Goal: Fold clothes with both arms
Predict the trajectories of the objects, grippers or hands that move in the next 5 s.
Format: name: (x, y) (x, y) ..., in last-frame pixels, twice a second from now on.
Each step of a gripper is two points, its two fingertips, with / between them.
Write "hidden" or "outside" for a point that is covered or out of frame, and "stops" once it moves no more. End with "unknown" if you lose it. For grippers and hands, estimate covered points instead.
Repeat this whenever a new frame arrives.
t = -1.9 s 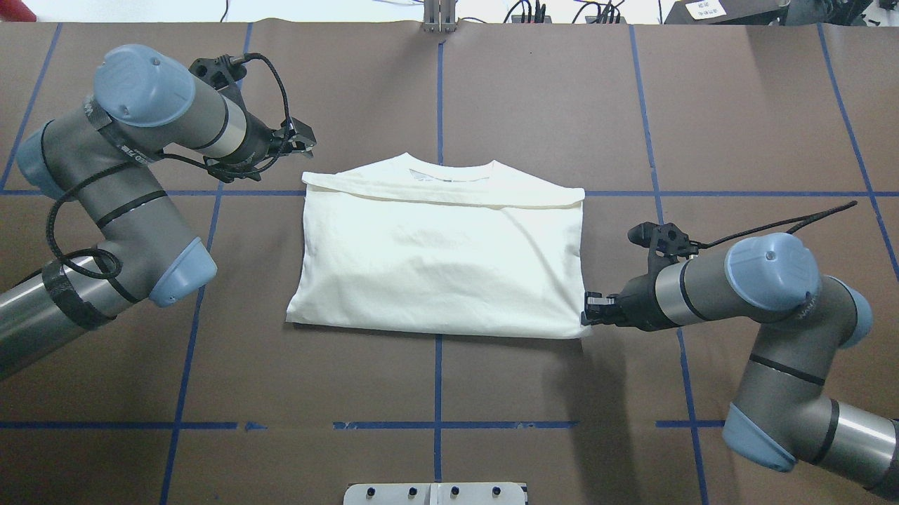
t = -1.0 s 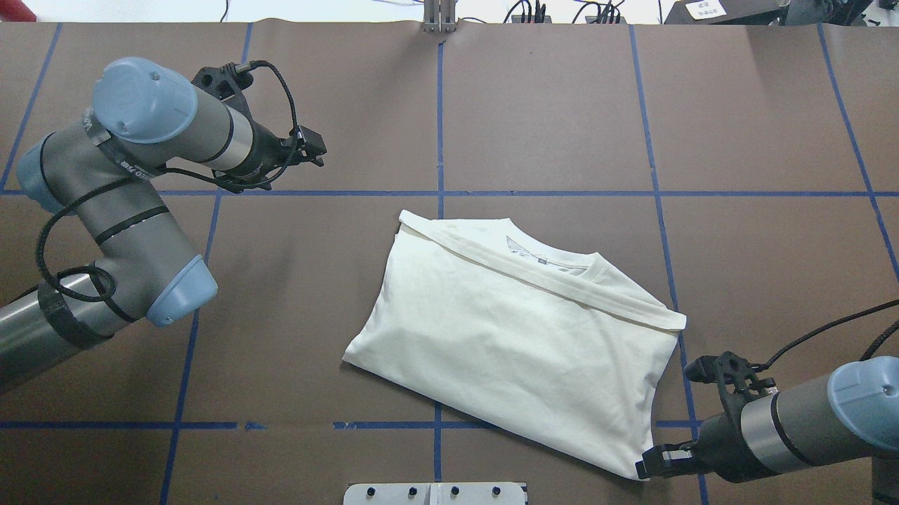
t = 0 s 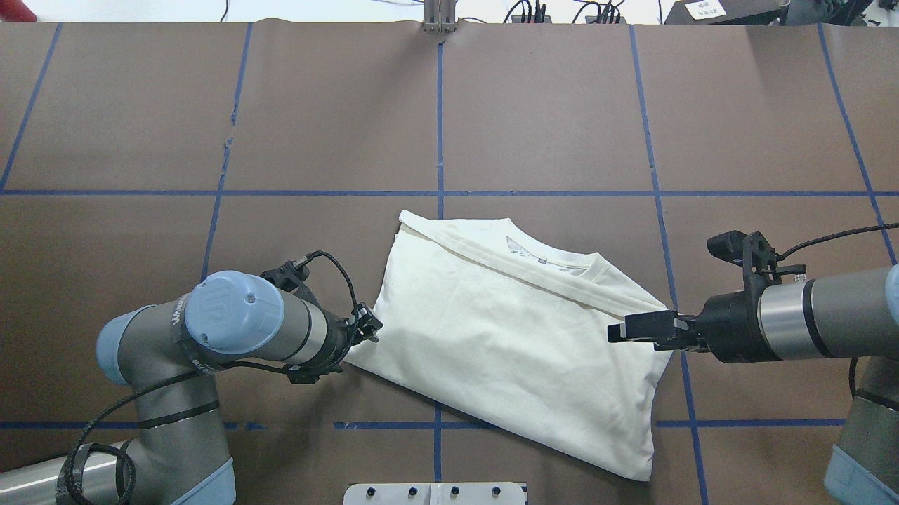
white T-shirt: (515, 337) (515, 337) (515, 337) (512, 335) (494, 325) (469, 296) (445, 259) (442, 253) stops
robot's left gripper: (338, 363)/(374, 334) (339, 367)/(369, 342) (347, 362)/(365, 348) (353, 351)/(354, 351) (332, 282)/(333, 282) (346, 184)/(347, 183) (361, 128)/(362, 128) (365, 123)/(367, 122) (336, 120)/(368, 107) (293, 138)/(342, 122) (277, 168)/(331, 152)
robot's right gripper: (609, 335)/(651, 343) (608, 329)/(650, 337) (609, 327)/(651, 336) (611, 327)/(653, 335) (614, 326)/(657, 335) (622, 316)/(664, 326) (623, 311)/(665, 322) (622, 311)/(664, 322) (611, 298)/(654, 309) (568, 287)/(618, 297) (484, 316)/(541, 318)

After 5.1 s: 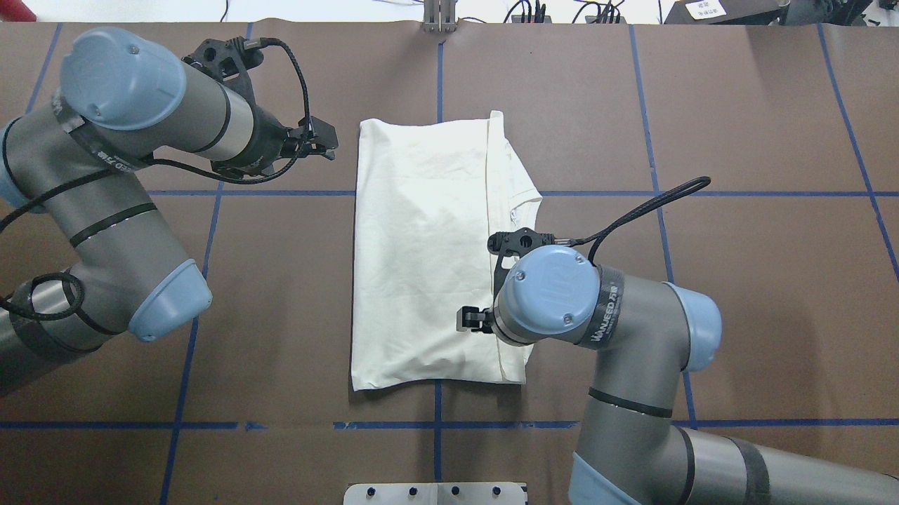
robot's left gripper: (275, 171)/(329, 154) (271, 176)/(326, 160) (270, 180)/(325, 163) (269, 181)/(324, 164) (271, 184)/(325, 168) (272, 185)/(327, 169) (278, 191)/(332, 175) (282, 195)/(336, 180) (281, 196)/(335, 181) (280, 197)/(334, 182) (290, 235)/(341, 211)
robot's right gripper: (478, 329)/(534, 330) (481, 353)/(535, 353) (490, 361)/(544, 360) (493, 363)/(547, 361) (499, 364)/(553, 361) (503, 361)/(557, 359) (519, 356)/(574, 353) (543, 338)/(598, 335) (524, 297)/(581, 293) (486, 262)/(540, 256) (476, 263)/(533, 258)

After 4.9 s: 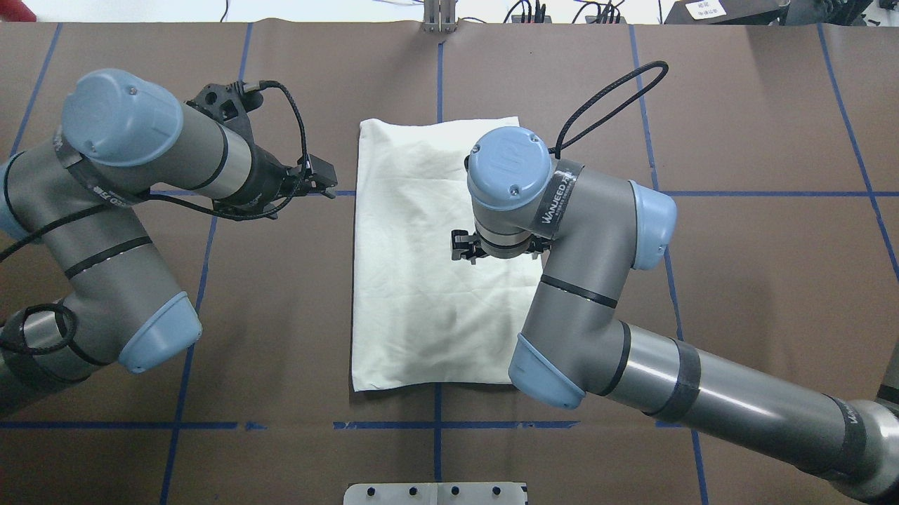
robot's left gripper: (280, 212)/(333, 193) (330, 313)/(375, 279) (346, 382)/(384, 350) (348, 386)/(379, 361) (349, 386)/(375, 364) (350, 390)/(376, 369) (355, 387)/(373, 373) (364, 381)/(365, 380) stops
robot's right gripper: (477, 259)/(532, 254) (481, 271)/(540, 267) (481, 273)/(541, 270) (481, 273)/(541, 270) (482, 273)/(541, 270) (483, 271)/(542, 268) (484, 267)/(544, 265) (487, 267)/(547, 265) (484, 284)/(543, 293) (476, 315)/(527, 342) (486, 343)/(532, 374)

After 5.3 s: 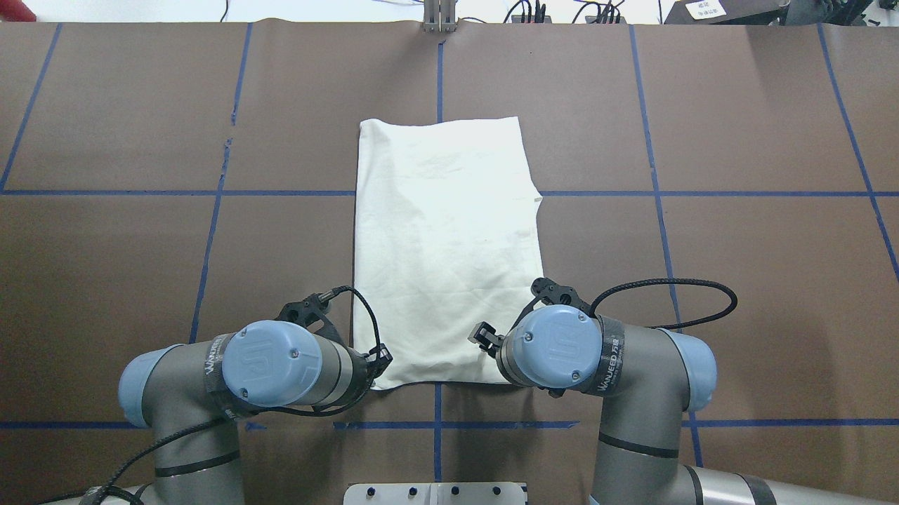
white T-shirt: (447, 255) (447, 255) (447, 255) (447, 255) (447, 255) (447, 255) (447, 256) (449, 259) (449, 260) (440, 281) (423, 323)
robot's left gripper: (368, 380)/(369, 379) (368, 379)/(369, 379) (369, 379)/(370, 379) (369, 379)/(370, 379) (368, 379)/(369, 379) (368, 379)/(369, 378) (368, 379)/(369, 379) (368, 379)/(369, 379) (369, 380)/(370, 379) (357, 398)/(358, 398) (333, 463)/(334, 462)
robot's right gripper: (488, 350)/(534, 380) (490, 354)/(535, 383) (490, 355)/(536, 385) (498, 356)/(544, 386) (499, 357)/(544, 386) (501, 360)/(535, 383) (500, 359)/(534, 381) (512, 364)/(515, 366) (507, 359)/(508, 360) (503, 364)/(504, 365) (496, 419)/(498, 420)

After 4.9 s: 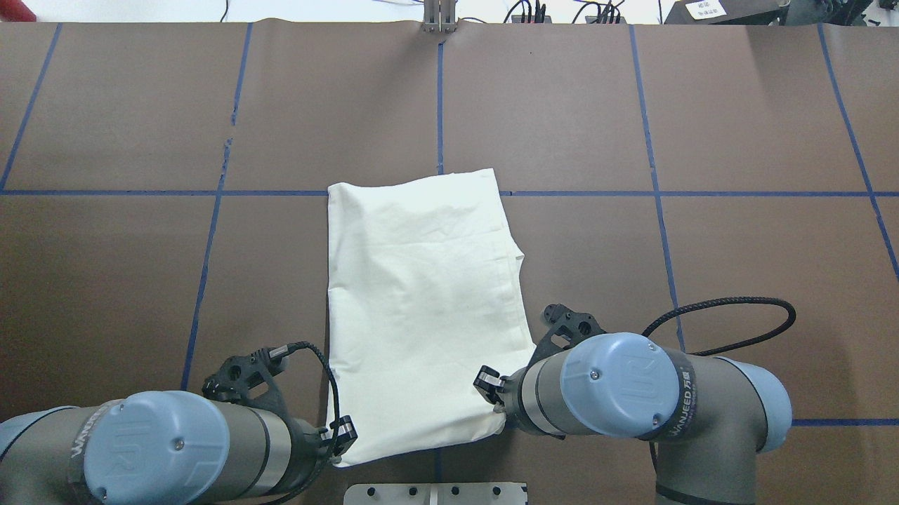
white T-shirt: (426, 317) (421, 311) (423, 280) (423, 260) (422, 245) (421, 243) (421, 243) (421, 243) (421, 243) (419, 248) (413, 260)
robot's left gripper: (334, 452)/(336, 451) (336, 443)/(338, 442) (339, 319)/(340, 318) (333, 203)/(334, 202) (312, 185)/(338, 172) (301, 183)/(347, 162) (329, 208)/(367, 184) (343, 234)/(377, 211) (356, 260)/(391, 237) (356, 304)/(392, 283) (346, 353)/(383, 333)
robot's right gripper: (499, 405)/(501, 406) (478, 392)/(480, 393) (470, 287)/(472, 289) (453, 201)/(454, 202) (457, 167)/(480, 183) (473, 120)/(517, 147) (514, 88)/(560, 116) (534, 77)/(583, 105) (538, 76)/(587, 104) stops

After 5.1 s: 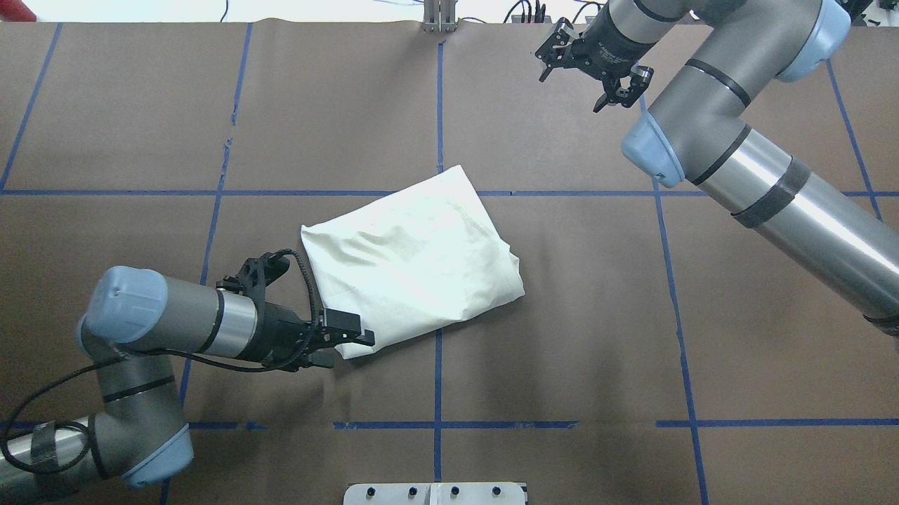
robot's left gripper: (336, 357)/(373, 338) (271, 291)/(308, 272) (143, 160)/(188, 153) outside outside outside outside outside stops
robot's right gripper: (544, 80)/(594, 107) (586, 84)/(636, 107) (694, 94)/(747, 102) (836, 126)/(887, 125) outside outside outside outside outside stops

